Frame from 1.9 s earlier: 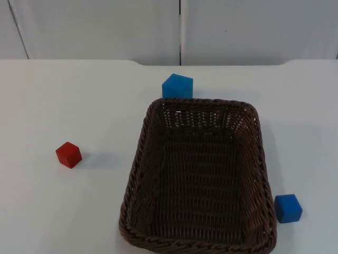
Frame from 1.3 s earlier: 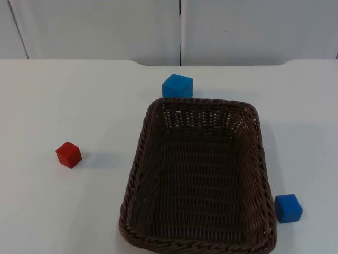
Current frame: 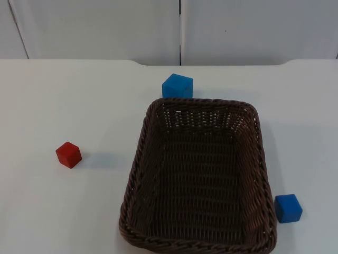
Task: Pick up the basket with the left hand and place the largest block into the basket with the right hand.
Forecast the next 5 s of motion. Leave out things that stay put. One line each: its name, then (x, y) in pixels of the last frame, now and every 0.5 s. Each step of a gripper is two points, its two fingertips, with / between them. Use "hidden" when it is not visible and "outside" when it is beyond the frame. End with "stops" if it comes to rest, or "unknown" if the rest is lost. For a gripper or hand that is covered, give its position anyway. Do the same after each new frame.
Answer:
brown wicker basket: (199, 177) (199, 177) (199, 177) (199, 177) (199, 177) (199, 177) (199, 177) (199, 177) (198, 175) (196, 173) (193, 170)
robot's left gripper: outside outside outside outside/(36, 85) (59, 112)/(111, 110) (114, 130)/(165, 130) (120, 147)/(169, 144) (119, 172)/(166, 170) (126, 180)/(169, 180) (147, 180)/(154, 179) (147, 163)/(154, 162)

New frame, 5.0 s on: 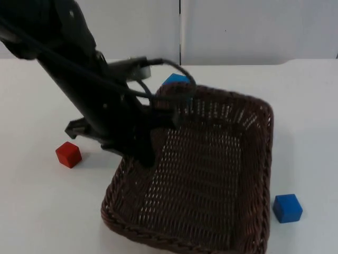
brown wicker basket: (193, 170) (200, 132) (192, 145) (153, 138) (120, 149) (115, 152) (116, 151) stops
robot's left gripper: (147, 163)/(154, 162) (148, 120)/(155, 119) (141, 129)/(148, 129) (107, 133)/(115, 132) (58, 152)/(66, 149) stops
robot's right gripper: outside outside outside outside outside outside outside outside (299, 5)/outside (222, 47)/(247, 29) (196, 86)/(215, 67)

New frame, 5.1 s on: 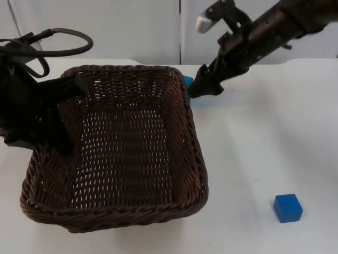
large blue cube: (177, 90) (177, 90) (177, 90) (177, 90) (190, 55) (238, 11) hidden hidden hidden (183, 6) (151, 64)
robot's right gripper: (192, 91)/(211, 72) (168, 87)/(188, 68) (164, 97)/(184, 80) (170, 92)/(181, 83) (181, 59)/(191, 48) (225, 16)/(236, 7) outside outside outside (164, 4)/outside (135, 68)/(151, 55)

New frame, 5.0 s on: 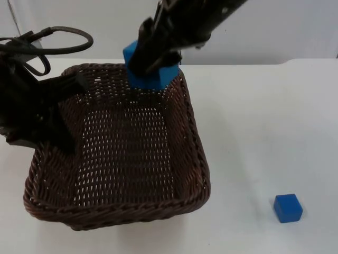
brown wicker basket: (118, 147) (119, 146) (120, 146) (120, 147) (121, 145) (123, 144) (150, 146) (184, 158) (189, 164) stops
large blue cube: (151, 64) (145, 92) (146, 109) (149, 117) (150, 116) (152, 114) (178, 115) (207, 133) (211, 141) stops
robot's left gripper: (62, 151)/(70, 148) (63, 150)/(71, 147) (64, 150)/(71, 146) (64, 150)/(71, 147) (64, 150)/(71, 147) (64, 150)/(71, 147) (102, 154)/(109, 151) (137, 161)/(144, 159) (141, 169)/(147, 167) (141, 168)/(147, 166) (124, 168)/(167, 154)
robot's right gripper: (135, 68)/(151, 55) (128, 100)/(144, 88) (126, 107)/(146, 93) (124, 97)/(147, 82) (160, 20)/(184, 3) outside outside outside outside outside outside

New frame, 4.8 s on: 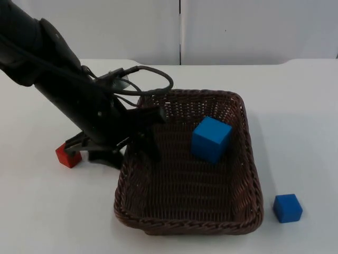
robot's left gripper: (130, 170)/(159, 160) (125, 147)/(170, 131) (139, 79)/(192, 59) (142, 11)/outside outside (22, 24)/(85, 40) outside outside outside outside outside

